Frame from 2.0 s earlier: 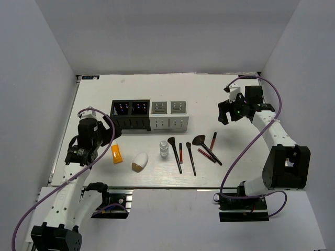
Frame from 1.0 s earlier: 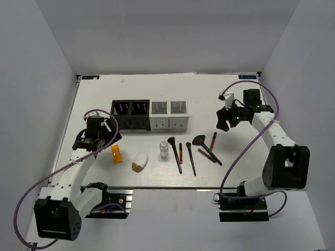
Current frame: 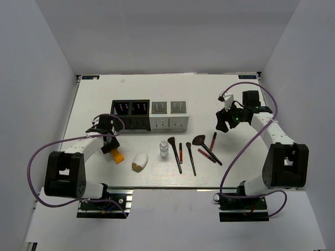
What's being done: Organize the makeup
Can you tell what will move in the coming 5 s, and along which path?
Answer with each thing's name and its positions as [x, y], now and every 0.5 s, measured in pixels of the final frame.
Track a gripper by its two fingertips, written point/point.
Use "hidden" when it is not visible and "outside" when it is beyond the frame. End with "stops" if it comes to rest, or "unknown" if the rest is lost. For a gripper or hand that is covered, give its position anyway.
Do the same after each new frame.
orange tube with white cap: [116, 154] [116, 140] [118, 107] [118, 103] [120, 109] [123, 109] [123, 109] hidden [123, 109] stops
robot's left gripper: [110, 151]/[116, 148] [109, 134]/[115, 131] [110, 98]/[116, 95] [109, 94]/[115, 91] [112, 102]/[118, 100] [110, 101]/[122, 97] [119, 96]/[128, 94] [138, 136]/[153, 138] [134, 154]/[150, 157] [134, 156]/[149, 159] [132, 157]/[147, 159]
robot's right gripper: [216, 128]/[225, 120] [216, 129]/[224, 121] [216, 128]/[223, 120] [215, 127]/[223, 119] [215, 127]/[223, 119] [215, 128]/[223, 121] [216, 126]/[219, 122] [211, 130]/[218, 121] [213, 131]/[220, 122] stops

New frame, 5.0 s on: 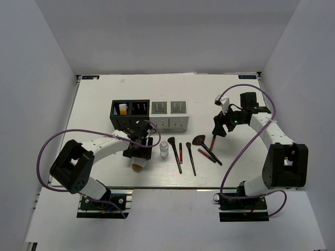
white oval bottle with gold cap: [140, 162] [139, 163] [139, 163] [140, 130] hidden hidden hidden hidden hidden [120, 111] [120, 111]
robot's left gripper: [132, 157]/[147, 159] [133, 159]/[146, 160] [134, 159]/[146, 160] [135, 126]/[148, 124] [121, 99]/[134, 94] [111, 96]/[123, 91] [111, 102]/[123, 98] [112, 104]/[124, 99] [109, 103]/[124, 96] [119, 110]/[127, 107] [118, 138]/[131, 132]
robot's right gripper: [213, 133]/[220, 124] [212, 133]/[219, 125] [212, 134]/[219, 125] [212, 134]/[219, 125] [212, 132]/[219, 124] [212, 131]/[219, 122] [212, 131]/[219, 122] [212, 131]/[219, 122] [212, 131]/[218, 122] [197, 142]/[196, 129] [176, 153]/[175, 138]

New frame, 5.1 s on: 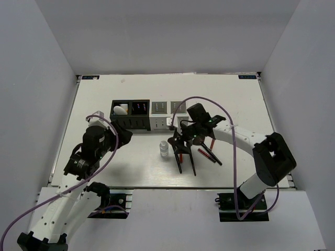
small clear bottle: [164, 149] [164, 149] [164, 149] [144, 113] [139, 107] [138, 108] [138, 108] [142, 108] stops
robot's left gripper: [118, 138]/[131, 133] [115, 144]/[128, 137] [115, 145]/[128, 138] [116, 144]/[128, 137] [115, 144]/[127, 137] [116, 144]/[128, 137] [118, 143]/[131, 136] [138, 136]/[144, 133] [168, 141]/[178, 139] [169, 150]/[178, 149] [169, 149]/[176, 148]
robot's right gripper: [174, 153]/[173, 138] [164, 153]/[163, 140] [162, 151]/[162, 143] [142, 115]/[143, 106] [135, 107]/[138, 100] [137, 109]/[139, 102] [137, 111]/[141, 101] [156, 99]/[156, 99] [207, 125]/[210, 123] [214, 133]/[216, 132] [215, 133]/[217, 132]

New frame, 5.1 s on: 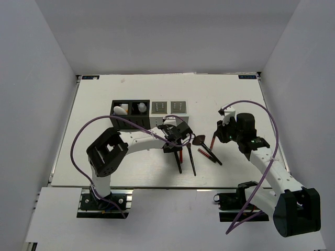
black powder brush: [175, 155] [175, 155] [172, 155] [173, 129] [162, 105] hidden hidden hidden [154, 103] stops
robot's left gripper: [169, 149]/[176, 148] [171, 149]/[175, 149] [169, 155]/[171, 155] [170, 116]/[173, 115] [154, 87]/[157, 87] [157, 86]/[160, 86] [154, 96]/[159, 95] [148, 87]/[163, 84] [133, 118]/[149, 113] [135, 144]/[150, 138] [134, 147]/[148, 141]
robot's right gripper: [215, 133]/[218, 132] [216, 133]/[219, 132] [216, 133]/[218, 132] [215, 133]/[215, 133] [214, 133]/[215, 133] [215, 132]/[215, 132] [214, 133]/[215, 133] [209, 137]/[212, 133] [205, 148]/[209, 143] [203, 148]/[208, 143] [203, 145]/[205, 143]

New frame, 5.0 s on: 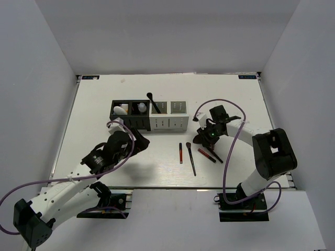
black fan brush: [208, 148] [207, 147] [215, 133] [238, 131] [248, 131] [246, 133] [240, 135] [220, 113] [199, 88] [161, 86] [152, 90]
coral lip gloss with black cap: [214, 141] [224, 139] [232, 137] [239, 137] [245, 137] [245, 137] [238, 138] [230, 140] [221, 141] [212, 143] [205, 146]
dark red lip gloss with black cap: [207, 156] [207, 156] [204, 160] [203, 163] stops
robot's right gripper: [203, 145]/[205, 143] [199, 148]/[200, 146] [210, 128]/[212, 126] [237, 125]/[239, 124] [248, 126]/[250, 125] [245, 128]/[247, 128] [239, 129]/[241, 130] [235, 121]/[237, 121] [199, 87]/[200, 86] [158, 84]/[159, 82] [148, 87]/[149, 85]

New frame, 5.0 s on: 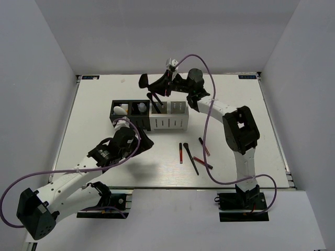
black fan brush: [151, 90] [152, 98] [152, 103] stops
thin black makeup brush: [192, 158] [192, 158] [192, 158] [192, 158] [192, 158] [192, 158] [192, 158] [192, 158] [191, 159] [191, 156] [193, 151]
coral lip gloss with black cap: [205, 146] [197, 149] stops
robot's left gripper: [138, 149]/[152, 143] [140, 149]/[154, 143] [146, 144]/[160, 139] [174, 135]/[178, 135] [184, 143]/[188, 143] [186, 150]/[191, 150] [184, 152]/[190, 151] [185, 152]/[190, 152] [186, 152]/[190, 152] [187, 152]/[189, 151] [192, 128]/[194, 128]
robot's right gripper: [148, 88]/[149, 86] [150, 100]/[151, 97] [156, 97]/[157, 91] [186, 98]/[186, 98] [209, 125]/[210, 124] [211, 132]/[213, 132] [212, 134]/[214, 133] stops

